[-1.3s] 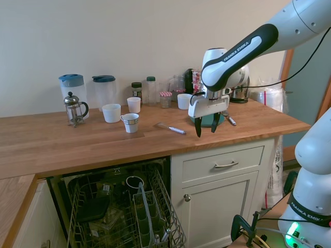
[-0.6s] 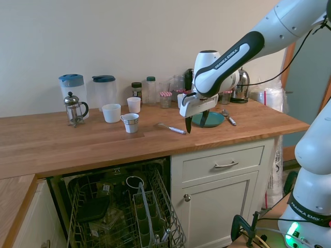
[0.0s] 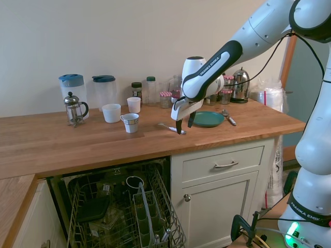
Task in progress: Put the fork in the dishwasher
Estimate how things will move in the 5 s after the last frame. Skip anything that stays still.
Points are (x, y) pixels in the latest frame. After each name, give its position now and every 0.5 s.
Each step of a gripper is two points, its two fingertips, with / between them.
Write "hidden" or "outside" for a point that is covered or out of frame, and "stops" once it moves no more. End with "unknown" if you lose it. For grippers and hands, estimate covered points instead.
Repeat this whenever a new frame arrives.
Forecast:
metal fork with white handle: (174, 129) (174, 129) (174, 129) (174, 129) (174, 129) (175, 127) (176, 122) (177, 115) (184, 116) (182, 124) (179, 143)
robot gripper: (179, 134)/(189, 128) (177, 135)/(186, 128) (174, 135)/(184, 129) (174, 135)/(182, 130) (176, 134)/(181, 131) (178, 131)/(181, 129) (180, 126)/(182, 124) (182, 119)/(184, 117) (191, 119)/(193, 117) (191, 127)/(193, 123) (189, 144)/(191, 141)

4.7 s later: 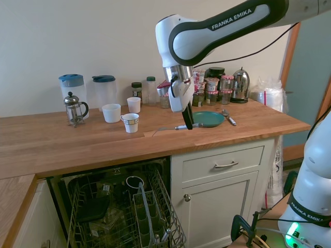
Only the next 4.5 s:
metal fork with white handle: (180, 128) (178, 151) (176, 175) (174, 188) (172, 189) (169, 193) (163, 199) (158, 205) (154, 210) (150, 215)
robot gripper: (190, 130)/(192, 126) (188, 152)/(190, 148) (186, 174)/(188, 170) (183, 186)/(184, 181) (180, 187)/(181, 182) (177, 191)/(179, 186) (171, 197)/(172, 191) (165, 200)/(167, 193) (162, 201)/(165, 191) (160, 202)/(163, 189)

